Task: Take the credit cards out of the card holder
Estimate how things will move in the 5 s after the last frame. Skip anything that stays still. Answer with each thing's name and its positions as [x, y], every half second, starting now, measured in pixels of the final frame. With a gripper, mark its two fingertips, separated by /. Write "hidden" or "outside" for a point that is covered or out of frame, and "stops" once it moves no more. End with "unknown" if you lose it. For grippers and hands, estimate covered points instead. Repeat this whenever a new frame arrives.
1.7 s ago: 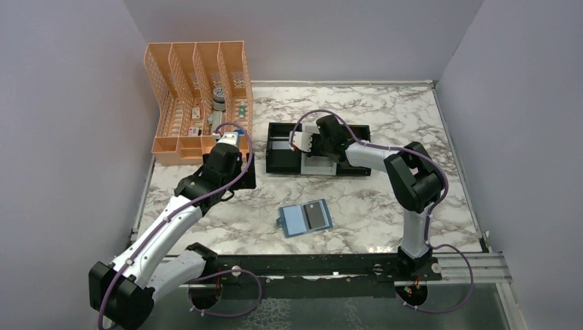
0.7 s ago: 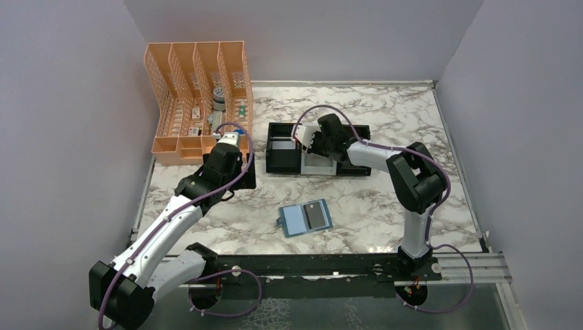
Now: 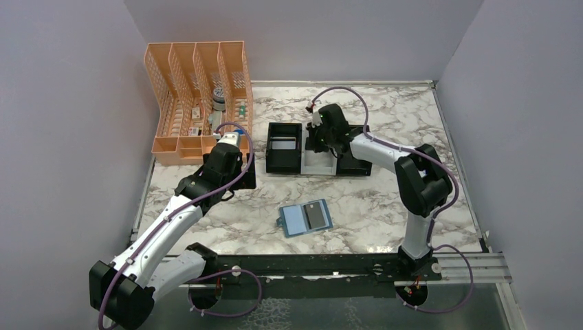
robot's left gripper: [224, 176]/[252, 176] [225, 176]/[252, 176] [225, 177]/[252, 177] [225, 177]/[252, 177] [225, 177]/[252, 177] [225, 177]/[252, 177] [225, 177]/[252, 177] [225, 177]/[252, 177] [235, 176]/[262, 176] [277, 193]/[299, 195] [296, 208]/[317, 210]
robot's right gripper: [309, 146]/[309, 145] [314, 149]/[315, 149] [315, 146]/[316, 146] [314, 149]/[315, 149] [314, 146]/[315, 146] [313, 148]/[314, 147] [311, 156]/[312, 155] [312, 164]/[313, 163] [329, 166]/[336, 165] [330, 195]/[339, 194] [324, 209]/[329, 208]

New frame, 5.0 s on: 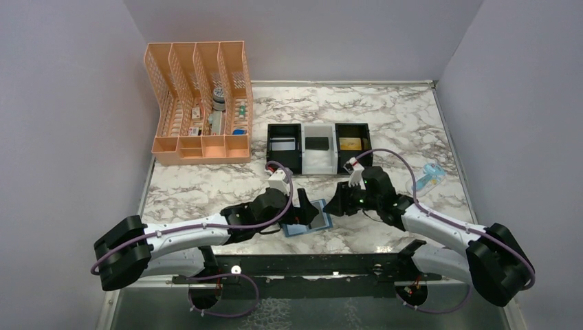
robot's left gripper: [296, 208]/[317, 210] [297, 210]/[313, 211] [299, 213]/[312, 213] [303, 214]/[313, 213] [303, 216]/[308, 215] [305, 216]/[305, 216] [303, 217]/[303, 217] [302, 218]/[306, 217] [302, 218]/[307, 217] [304, 217]/[304, 217] [303, 214]/[303, 214]
robot's right gripper: [324, 209]/[329, 207] [323, 214]/[326, 214] stops

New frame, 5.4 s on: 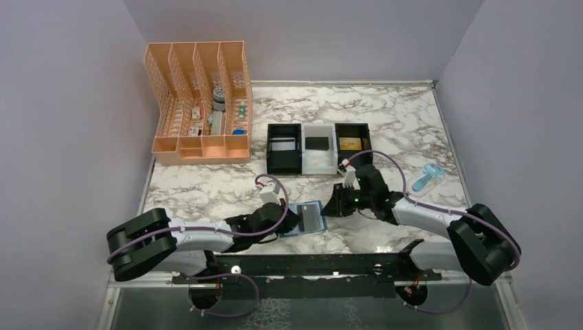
robot's left gripper: [300, 217]/[300, 217] [299, 217]/[299, 217] [295, 218]/[295, 218] [293, 217]/[293, 217] [291, 218]/[292, 218] [287, 220]/[294, 218] [288, 220]/[295, 218] [294, 220]/[297, 220] stops
robot's right gripper: [321, 213]/[323, 213] [312, 215]/[315, 214] [310, 215]/[313, 214] [310, 215]/[313, 214] [303, 215]/[307, 214] [303, 214]/[306, 213] [303, 214]/[305, 213] [303, 214]/[305, 213] [304, 214]/[307, 213] [309, 210]/[315, 208] [318, 212]/[327, 209]

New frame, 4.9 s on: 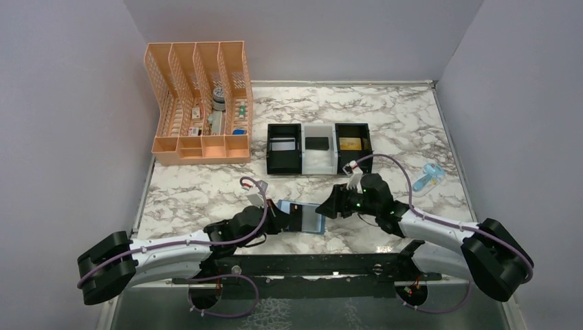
black credit card: [295, 217] [296, 208] [298, 202] [300, 199] [300, 194] [300, 189] [300, 186] [304, 178] [312, 164] [324, 142] [325, 138]
robot's left gripper: [293, 216]/[293, 216] [293, 209]/[293, 209] [297, 204]/[297, 204] [297, 199]/[297, 199] [300, 193]/[300, 193] [293, 187]/[293, 187] [297, 184]/[297, 184] [294, 184]/[297, 182] [271, 180]/[289, 174] [235, 171]/[262, 170] [223, 178]/[251, 177]
robot's right gripper: [316, 209]/[325, 207] [319, 207]/[327, 204] [311, 208]/[314, 207] [306, 200]/[307, 200] [302, 193]/[302, 193] [304, 187]/[304, 187] [303, 185]/[303, 185] [303, 183]/[303, 183] [316, 161]/[316, 161] [325, 142]/[326, 141] [325, 139]/[326, 138]

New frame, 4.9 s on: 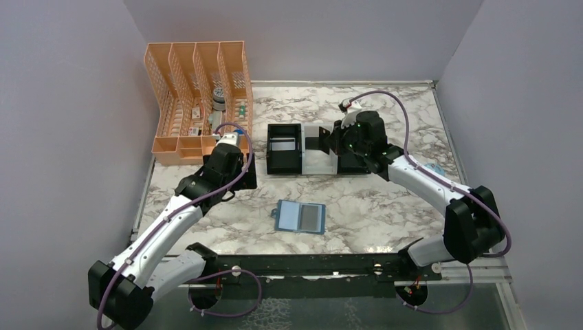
robot's left gripper: [225, 177]/[253, 176] [217, 175]/[245, 172] [213, 173]/[242, 170] stops
robot's right gripper: [325, 141]/[326, 140] [321, 133]/[322, 132] [320, 136]/[321, 135] [318, 136]/[318, 135] [316, 143]/[317, 140] [315, 146]/[318, 140] [315, 150]/[319, 146] [317, 154]/[318, 154] [316, 150]/[317, 150] stops

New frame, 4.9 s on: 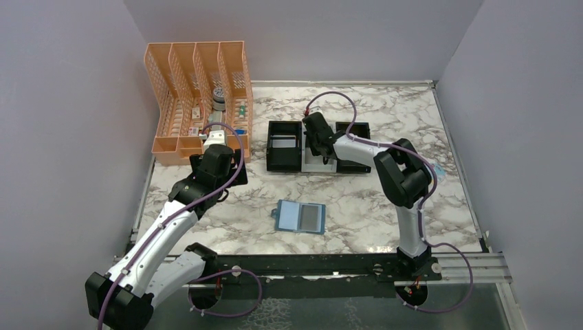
robot's left gripper: [211, 174]/[240, 171] [212, 174]/[240, 171] [213, 174]/[242, 171] [221, 173]/[249, 172] [262, 189]/[282, 192] [279, 211]/[295, 215] [276, 215]/[289, 218] [280, 207]/[296, 212] [280, 219]/[291, 223] [279, 223]/[285, 225] [279, 223]/[285, 225]
robot's right gripper: [318, 148]/[319, 147] [311, 157]/[312, 157] [312, 164]/[313, 163] [317, 159]/[323, 157] [320, 198]/[325, 198] [316, 205]/[320, 206] [314, 211]/[317, 212] stops

